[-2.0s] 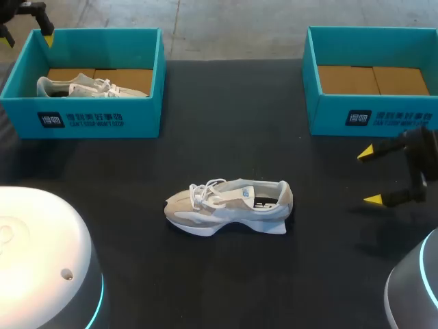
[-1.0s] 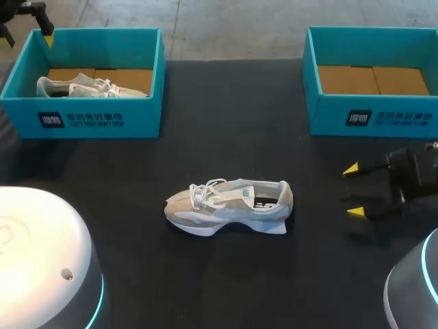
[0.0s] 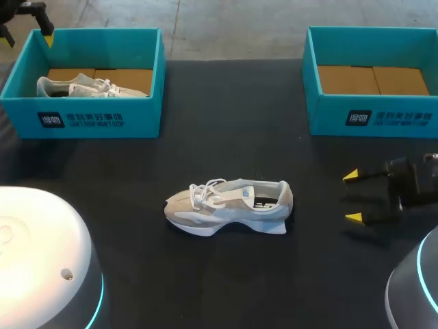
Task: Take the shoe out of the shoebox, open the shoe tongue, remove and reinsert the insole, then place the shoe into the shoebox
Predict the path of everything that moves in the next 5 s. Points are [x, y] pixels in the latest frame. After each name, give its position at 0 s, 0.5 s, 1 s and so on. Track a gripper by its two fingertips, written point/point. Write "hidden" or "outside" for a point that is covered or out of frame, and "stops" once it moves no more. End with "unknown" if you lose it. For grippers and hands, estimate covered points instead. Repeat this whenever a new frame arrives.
robot's right gripper: [347, 216]/[345, 183] [347, 215]/[345, 183] [332, 218]/[331, 186] [310, 221]/[313, 189] [285, 222]/[289, 191] [270, 223]/[275, 193] [267, 225]/[272, 196] [266, 224]/[270, 195] stops

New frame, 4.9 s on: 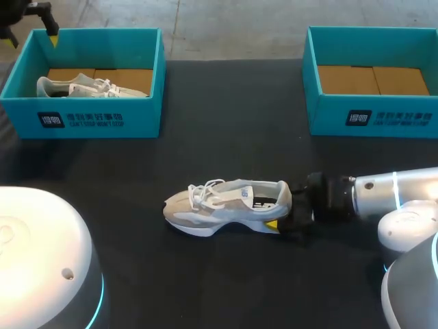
robot's left gripper: [51, 43]/[16, 45] [67, 43]/[31, 55] [86, 46]/[56, 65] [89, 50]/[65, 72] [89, 53]/[75, 76] [103, 86]/[108, 108] [104, 94]/[117, 116] [109, 100]/[122, 121] [133, 130]/[164, 142] [149, 141]/[186, 147] [154, 152]/[192, 157]

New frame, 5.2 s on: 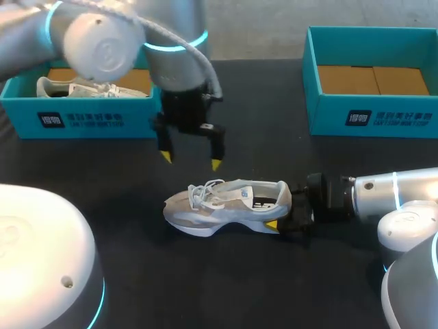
robot's left gripper: [171, 157]/[209, 163] [197, 172]/[236, 178] [216, 179]/[254, 185] [224, 186]/[261, 193] [223, 190]/[258, 198] [219, 190]/[253, 199] [213, 189]/[247, 198] [209, 189]/[237, 195] [209, 188]/[224, 191] [210, 189]/[218, 189] [208, 185]/[210, 185]

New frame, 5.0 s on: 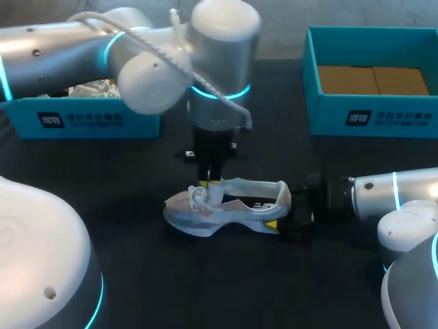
robot's left gripper: [208, 185]/[210, 185] [188, 185]/[189, 185] [168, 193]/[169, 193] [164, 196]/[165, 196] [166, 183]/[179, 180] [172, 161]/[190, 166] [193, 157]/[193, 157] [207, 150]/[207, 151] [211, 150]/[211, 150] [233, 157]/[233, 157] [253, 174]/[253, 174]

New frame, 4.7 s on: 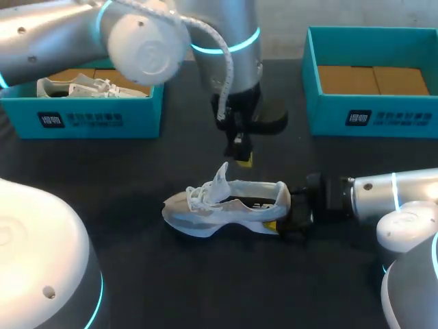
robot's left gripper: [243, 162]/[243, 163] [254, 182]/[253, 183] [248, 191]/[248, 192] [249, 195]/[249, 195] [256, 200]/[256, 201] [250, 209]/[250, 209] [240, 215]/[240, 216] [239, 223]/[239, 223] [239, 220]/[239, 220] [243, 216]/[242, 218] [244, 204]/[241, 216]

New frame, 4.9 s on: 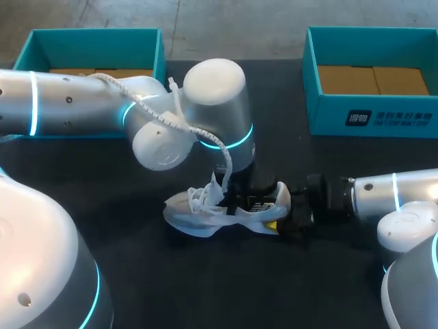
black insole with white logo: [235, 208] [235, 208] [236, 207] [236, 204] [236, 200] [236, 197] [237, 194] [237, 193] [240, 195] stops
robot's left gripper: [243, 205]/[241, 217] [244, 202]/[242, 214] [243, 199]/[242, 209] [242, 200]/[242, 203] [240, 196]/[240, 197] [236, 191]/[236, 192] [237, 189]/[236, 190] [234, 189]/[233, 190] [237, 180]/[235, 194] [240, 180]/[236, 198] [245, 184]/[240, 216]

